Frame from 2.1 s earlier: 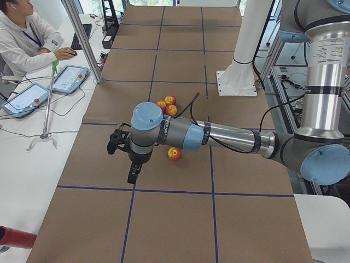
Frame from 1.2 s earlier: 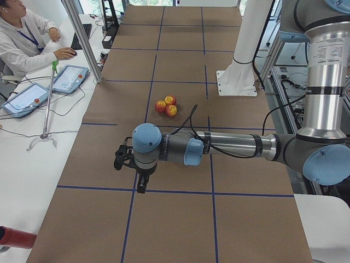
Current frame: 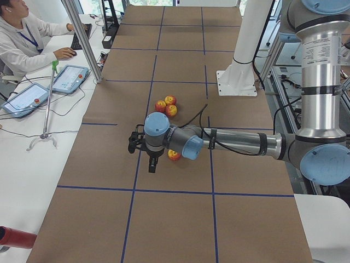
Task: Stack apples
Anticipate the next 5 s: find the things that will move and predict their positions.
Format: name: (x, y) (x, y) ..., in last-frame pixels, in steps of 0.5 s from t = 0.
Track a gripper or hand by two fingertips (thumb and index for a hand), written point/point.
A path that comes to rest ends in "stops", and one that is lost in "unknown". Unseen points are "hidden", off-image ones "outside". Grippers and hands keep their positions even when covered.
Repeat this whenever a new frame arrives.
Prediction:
red-yellow apple: (174, 154) (174, 154) (174, 154) (174, 154) (174, 154) (174, 155) (170, 141) (165, 121) (162, 103) (165, 102) (168, 101)
black gripper: (151, 172)/(153, 165) (158, 168)/(159, 162) (165, 165)/(165, 158) (170, 162)/(170, 155) (171, 162)/(171, 155) (172, 164)/(173, 156) (169, 149)/(169, 141) (165, 129)/(165, 122) (162, 109)/(163, 102) (165, 108)/(166, 101) (168, 106)/(168, 100)
hand on the left: (80, 29)/(87, 27) (71, 28)/(77, 27) (62, 26)/(66, 28) (52, 24)/(52, 25) (42, 20)/(34, 17) (39, 18)/(29, 15) stops
hand on the right: (70, 50)/(77, 53) (65, 47)/(71, 49) (60, 43)/(65, 46) (52, 34)/(56, 36) (39, 18)/(45, 20) (37, 19)/(44, 22) (36, 18)/(43, 22) (35, 17)/(42, 20) stops

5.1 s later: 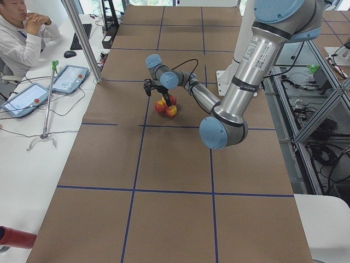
black gripper: (169, 106)/(169, 100) (169, 105)/(169, 99) (169, 105)/(169, 99) (169, 105)/(169, 99) (169, 106)/(169, 98) (162, 125)/(162, 116) (153, 146)/(154, 137) (144, 167)/(145, 157) (140, 186)/(142, 176) (138, 200)/(140, 189) (137, 196)/(139, 185)
hand on the left: (37, 16)/(27, 16) (37, 16)/(27, 16) (37, 16)/(28, 16) (37, 16)/(28, 16) (37, 16)/(29, 16) (38, 16)/(30, 17) (39, 16)/(31, 17) (39, 16)/(32, 17) (40, 17)/(34, 15) (42, 18)/(37, 13) (42, 18)/(38, 13)
hand on the right: (33, 17)/(40, 18) (33, 17)/(41, 19) (33, 17)/(41, 19) (33, 18)/(42, 19) (34, 18)/(43, 21) (37, 19)/(47, 23) (40, 21)/(50, 25) (43, 22)/(54, 28) (45, 21)/(54, 26) (46, 20)/(54, 23) (45, 20)/(52, 19)

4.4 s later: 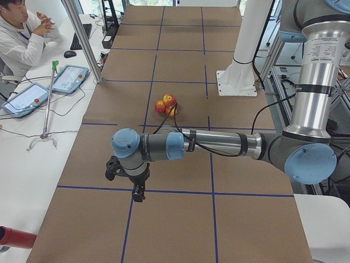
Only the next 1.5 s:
black gripper: (138, 201)/(140, 190) (137, 197)/(139, 186) (137, 192)/(139, 182) (135, 188)/(137, 177)
hand on the right: (46, 20)/(55, 24) (45, 20)/(53, 20) (44, 20)/(51, 17) (40, 20)/(47, 19)

